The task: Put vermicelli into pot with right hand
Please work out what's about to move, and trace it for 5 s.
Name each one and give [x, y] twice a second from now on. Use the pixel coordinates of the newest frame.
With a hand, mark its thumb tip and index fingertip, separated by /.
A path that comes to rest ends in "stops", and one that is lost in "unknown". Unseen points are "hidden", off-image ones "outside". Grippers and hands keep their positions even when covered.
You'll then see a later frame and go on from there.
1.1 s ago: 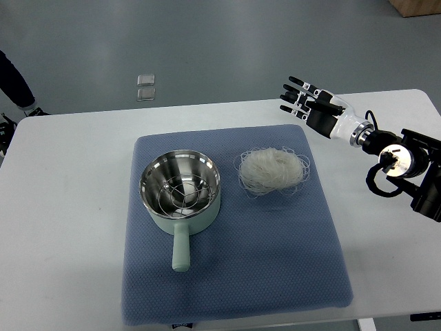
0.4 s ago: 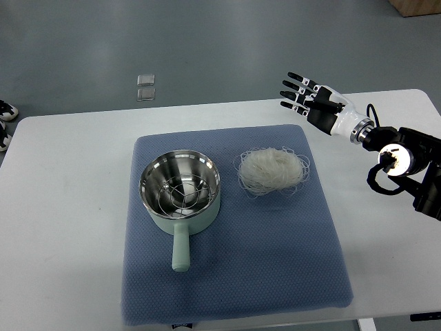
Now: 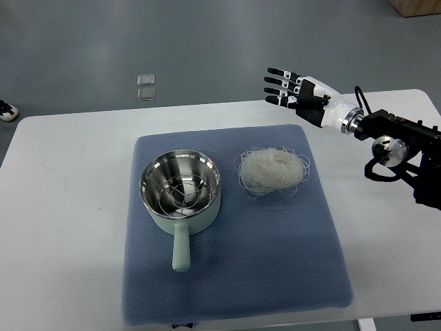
white vermicelli bundle: [272, 170] [272, 170] [272, 170] [274, 172] [276, 174] [272, 168] [255, 141] [235, 115] [200, 126] [177, 157] [174, 180]
black and white robot hand: [289, 105]/[268, 70] [265, 158]/[243, 114] [276, 170]/[245, 131] [273, 173]/[250, 146] [269, 177]/[254, 162] [260, 159]/[251, 154] [246, 125]/[236, 121] [226, 96]/[215, 92] [188, 104]/[176, 101] [166, 136]/[152, 136] [165, 162]/[143, 154]

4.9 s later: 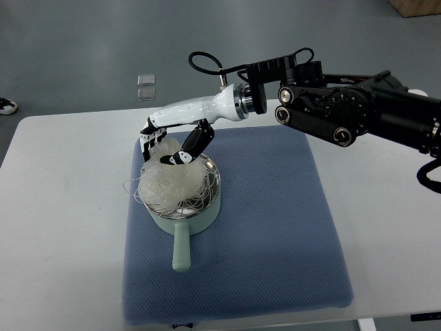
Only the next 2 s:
white vermicelli bundle: [173, 179] [176, 187] stops
black and white robot hand: [161, 160]/[146, 159] [186, 170]/[130, 134] [205, 121]/[185, 74] [266, 103]/[247, 70] [281, 110]/[266, 83]

